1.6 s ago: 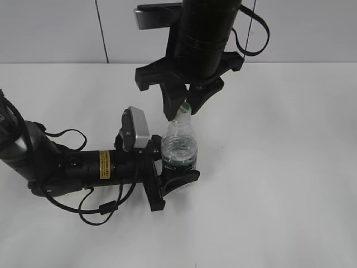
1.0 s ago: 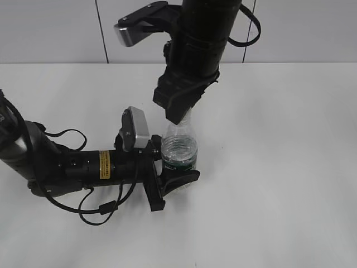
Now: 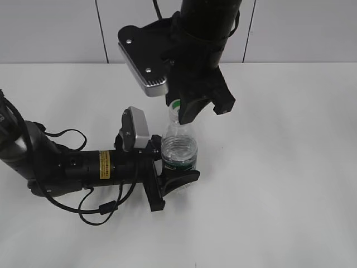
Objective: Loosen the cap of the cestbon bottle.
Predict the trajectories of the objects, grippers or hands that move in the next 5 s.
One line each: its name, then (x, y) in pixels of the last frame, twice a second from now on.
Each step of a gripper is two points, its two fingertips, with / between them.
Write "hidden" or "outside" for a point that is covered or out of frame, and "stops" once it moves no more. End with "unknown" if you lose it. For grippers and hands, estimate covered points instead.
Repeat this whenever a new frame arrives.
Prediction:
white and green bottle cap: (180, 108) hidden hidden hidden (345, 22) (331, 46) (309, 81) (289, 111) (280, 126) (276, 132) (276, 133)
robot's left gripper: (192, 155)/(198, 173) (192, 155)/(198, 173) (192, 155)/(198, 173) (192, 155)/(198, 173) (191, 155)/(198, 172) (191, 154)/(198, 172) (191, 154)/(198, 172) (191, 154)/(198, 171) (191, 154)/(198, 171) (191, 154)/(198, 171) (188, 147)/(196, 164)
robot's right gripper: (184, 119)/(173, 105) (189, 116)/(176, 103) (191, 103)/(176, 89) (217, 61)/(222, 45) (298, 31)/(314, 24) (328, 43)/(344, 38) (289, 96)/(302, 94) (277, 123)/(289, 120) (273, 135)/(284, 133) (269, 135)/(286, 132) (269, 132)/(291, 126)

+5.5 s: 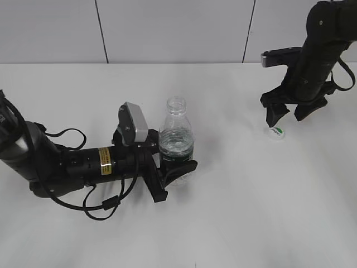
robot's left gripper: (187, 146)/(195, 162) (187, 145)/(196, 163) (186, 142)/(197, 163) (188, 119)/(201, 139) (192, 85)/(206, 106) (175, 31)/(195, 49) (88, 17)/(116, 18) outside/(32, 50) outside outside outside
robot's right gripper: (272, 125)/(295, 119) (274, 128)/(297, 122) (275, 130)/(298, 123) (275, 130)/(298, 123) (275, 131)/(298, 123) (278, 130)/(302, 122) (288, 100)/(314, 93) (294, 110)/(321, 104) (318, 109)/(347, 105) (338, 99)/outside outside

